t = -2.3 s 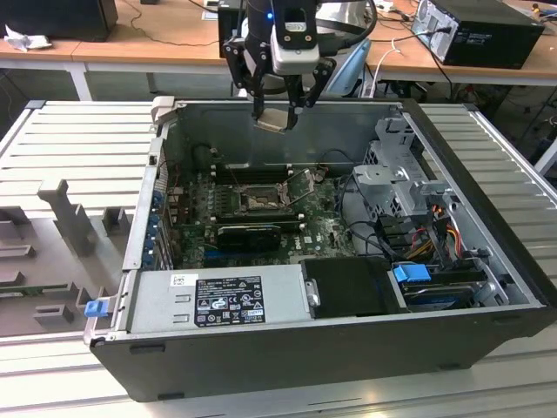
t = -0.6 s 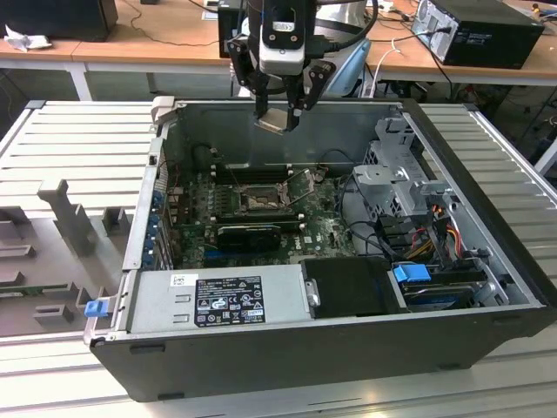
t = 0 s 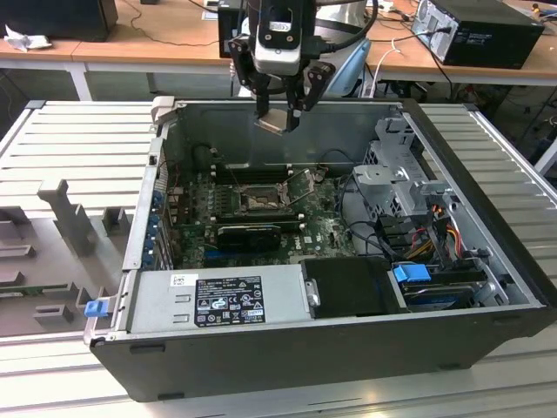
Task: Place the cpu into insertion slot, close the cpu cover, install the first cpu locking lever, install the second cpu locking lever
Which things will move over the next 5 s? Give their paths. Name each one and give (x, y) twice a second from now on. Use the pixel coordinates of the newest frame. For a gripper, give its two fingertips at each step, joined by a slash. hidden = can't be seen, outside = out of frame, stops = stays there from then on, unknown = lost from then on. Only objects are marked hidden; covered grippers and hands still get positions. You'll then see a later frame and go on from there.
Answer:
square silver CPU: (277, 121) (277, 123) (278, 123) (278, 124) (279, 124) (280, 125) (280, 125) (281, 127) stops
gripper: (290, 130)/(265, 119) (290, 132)/(266, 119) (290, 133)/(268, 119) (290, 134)/(269, 119) (290, 134)/(270, 119) (290, 135)/(271, 120) (289, 136)/(273, 120) (289, 138)/(274, 122) (288, 140)/(276, 123) stops

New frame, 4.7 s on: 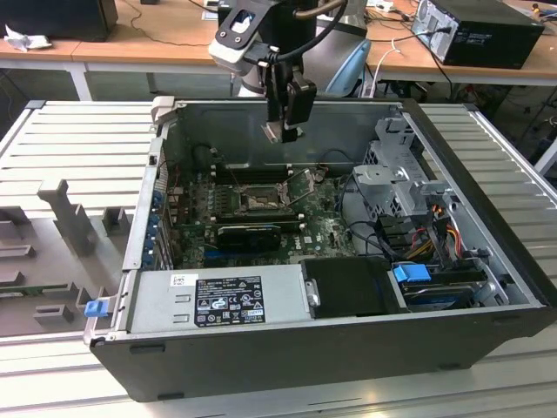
square silver CPU: (283, 130) (283, 131) (283, 132) (283, 133) (284, 134) (283, 136) (283, 138) (283, 140) (282, 144) (281, 147) (280, 149)
gripper: (287, 143)/(276, 125) (287, 143)/(277, 126) (286, 144)/(277, 127) (286, 146)/(278, 128) (285, 147)/(279, 128) (284, 148)/(280, 129) (284, 149)/(281, 131) (283, 153)/(280, 135) (281, 156)/(279, 138) (280, 159)/(278, 140) (279, 161)/(277, 143)

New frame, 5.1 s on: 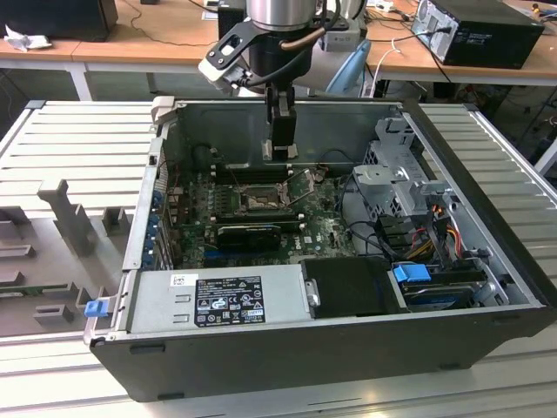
square silver CPU: (279, 150) (279, 151) (279, 153) (279, 155) (279, 156) (279, 160) (278, 164) (277, 169) (276, 171) (275, 173) (275, 176)
gripper: (279, 162)/(277, 144) (279, 164)/(277, 146) (279, 166)/(277, 148) (279, 167)/(276, 149) (279, 168)/(276, 150) (278, 170)/(276, 151) (278, 175)/(275, 156) (277, 180)/(273, 162) (277, 183)/(273, 165) (276, 186)/(272, 167) (275, 188)/(271, 170)

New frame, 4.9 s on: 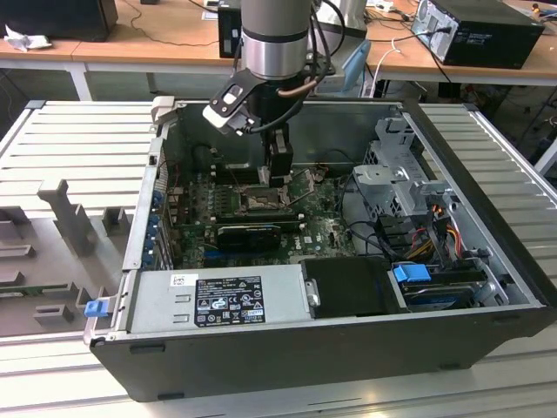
square silver CPU: (275, 175) (273, 178) (272, 181) (270, 183) (269, 184) (268, 185) (265, 187) (264, 190) (262, 194) stops
gripper: (276, 188)/(271, 169) (273, 191)/(269, 173) (272, 195)/(269, 177) (270, 195)/(267, 177) (268, 196)/(266, 177) (267, 198)/(264, 180) (264, 199)/(262, 182) (263, 204)/(260, 187) (261, 208)/(259, 190) stops

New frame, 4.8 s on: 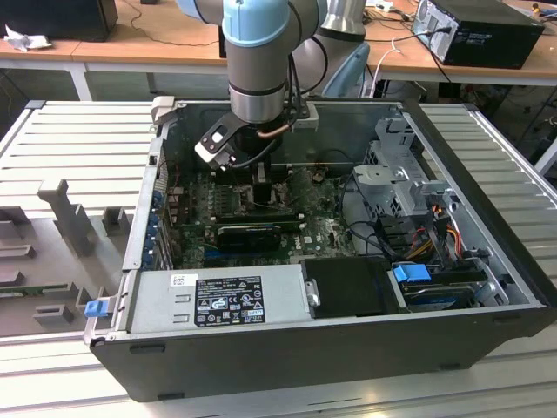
gripper: (261, 210)/(258, 190) (261, 211)/(259, 191) (261, 212)/(259, 192) (261, 212)/(259, 192) (261, 208)/(259, 187) (261, 202)/(259, 188) (260, 194)/(260, 194) (260, 193)/(260, 193) (260, 192)/(260, 192) (264, 191)/(264, 191) (269, 191)/(269, 191)

